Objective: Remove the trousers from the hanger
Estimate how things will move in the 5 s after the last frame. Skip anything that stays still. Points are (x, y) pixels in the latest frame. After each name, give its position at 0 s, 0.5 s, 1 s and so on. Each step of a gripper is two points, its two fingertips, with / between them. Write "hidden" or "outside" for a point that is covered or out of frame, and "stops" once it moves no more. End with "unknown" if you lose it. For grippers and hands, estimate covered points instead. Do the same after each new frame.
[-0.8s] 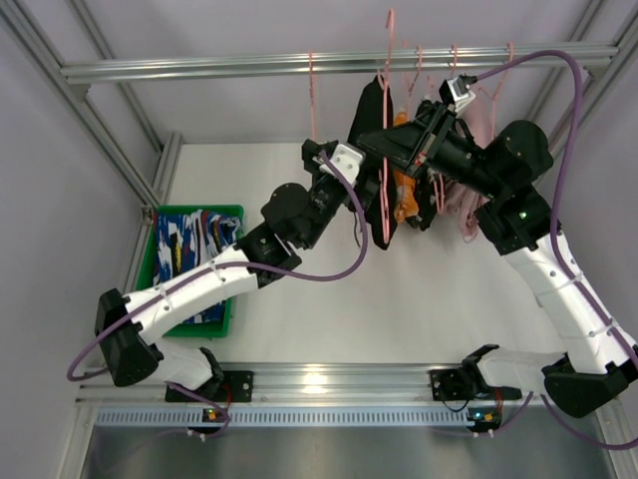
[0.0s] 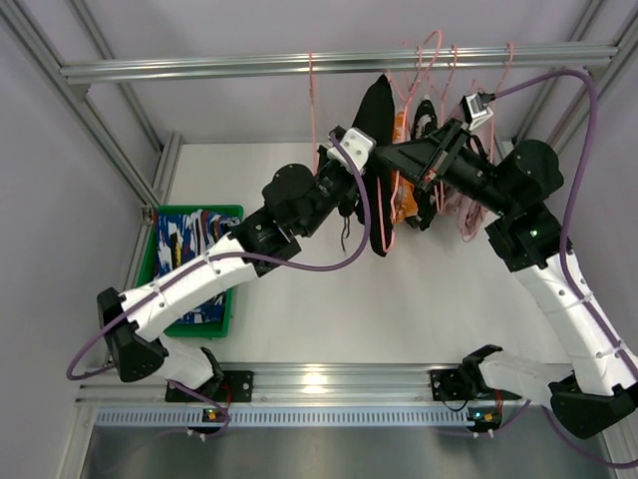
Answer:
black trousers: (369, 162) (367, 160) (369, 118) (312, 97) (175, 126) (104, 247) (148, 270) (171, 240) (170, 258) (165, 269) (187, 264)
pink wire hanger: (401, 145) (407, 155) (407, 174) (403, 180) (401, 180) (399, 183) (395, 185) (393, 185) (392, 186) (389, 189) (385, 192)
robot's left gripper: (368, 147)/(368, 147) (365, 125)/(366, 125) (351, 68)/(351, 69) (296, 4)/(297, 4) (91, 52)/(91, 52) (50, 229)/(51, 229) (96, 235)/(97, 235) (132, 190)/(133, 190) (130, 227)/(130, 226) (118, 238)/(119, 238) (163, 221)/(163, 221)
robot's right gripper: (377, 149)/(377, 149) (379, 160)/(379, 160) (381, 185)/(381, 185) (385, 192)/(385, 192) (384, 198)/(384, 198) (379, 201)/(379, 201) (376, 202)/(376, 202) (375, 202)/(376, 202) (375, 202)/(375, 202) (373, 206)/(374, 206) (370, 206)/(370, 206)

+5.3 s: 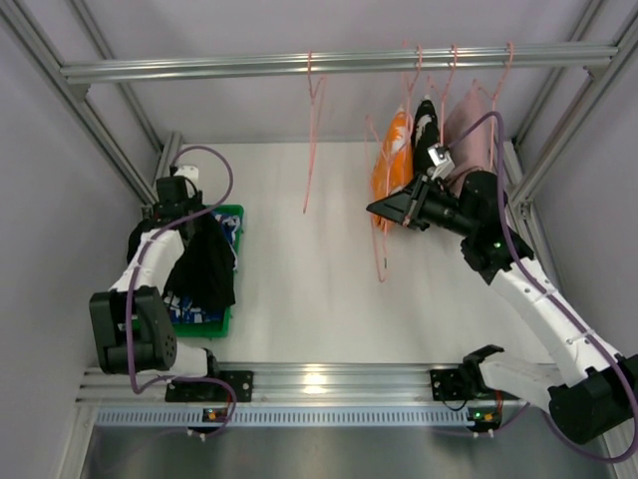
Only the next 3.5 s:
pink wire hanger: (384, 194) (396, 198) (376, 185) (357, 126) (348, 128) stops
robot's left gripper: (177, 221)/(193, 221) (165, 204)/(205, 205) (166, 194)/(208, 196) (165, 191)/(207, 193) (161, 194)/(204, 194) (186, 189)/(222, 190) (225, 166)/(259, 173) (216, 176)/(256, 185)
robot's right gripper: (368, 206)/(369, 206) (383, 224)/(383, 224) (363, 202)/(363, 202) (340, 141)/(340, 141) (334, 142)/(334, 142) (331, 152)/(358, 156) (404, 182)/(437, 171) (450, 194)/(489, 187)

